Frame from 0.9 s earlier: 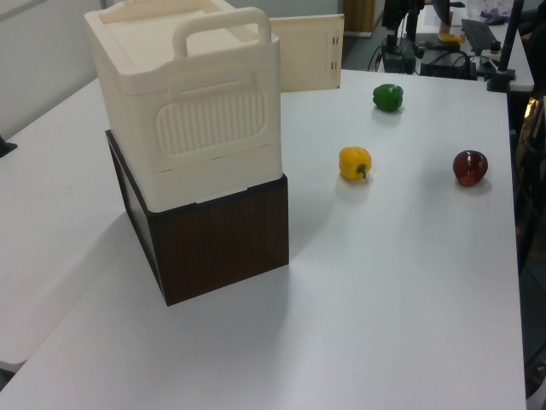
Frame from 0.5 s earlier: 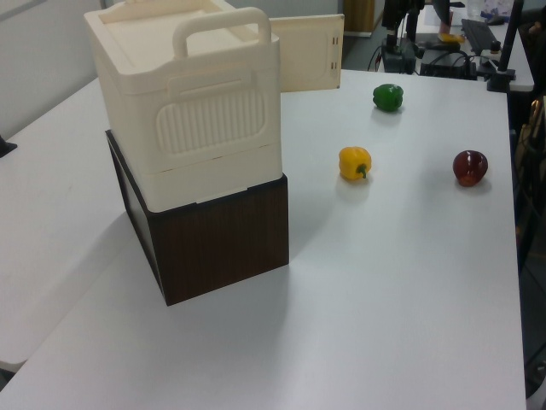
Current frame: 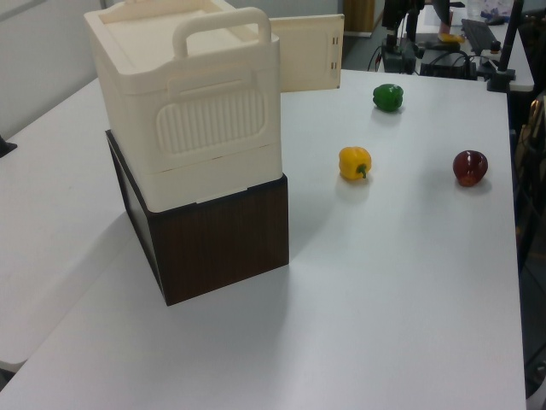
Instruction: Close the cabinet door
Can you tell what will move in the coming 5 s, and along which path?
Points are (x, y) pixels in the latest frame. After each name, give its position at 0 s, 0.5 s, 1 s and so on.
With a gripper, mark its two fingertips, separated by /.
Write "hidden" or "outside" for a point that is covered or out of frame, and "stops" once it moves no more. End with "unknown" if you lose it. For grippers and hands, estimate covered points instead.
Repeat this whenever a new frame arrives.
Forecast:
gripper: (411, 33)/(392, 45) (411, 33)/(392, 45) (411, 33)/(393, 45) (411, 33)/(392, 45) (411, 33)/(393, 46) (411, 33)/(393, 46) (412, 34)/(394, 46) (412, 43)/(403, 51) (400, 50)/(400, 50) (375, 44)/(374, 44) (328, 65)/(328, 65)

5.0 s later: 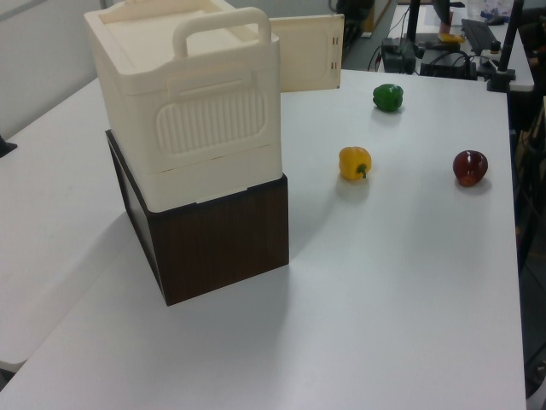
cream cabinet door: (293, 55) (294, 58) (290, 64) (277, 75) (264, 80) hidden hidden (261, 80) (264, 80) (266, 79) (269, 78)
gripper: (329, 65)/(329, 65) (311, 68)/(311, 68) (303, 81)/(303, 81) (296, 96)/(294, 97) (289, 107)/(286, 108) (272, 103)/(269, 103) (272, 103)/(268, 104) (313, 109)/(310, 110) (376, 71)/(369, 75) (408, 47)/(389, 58) (420, 42)/(403, 54)

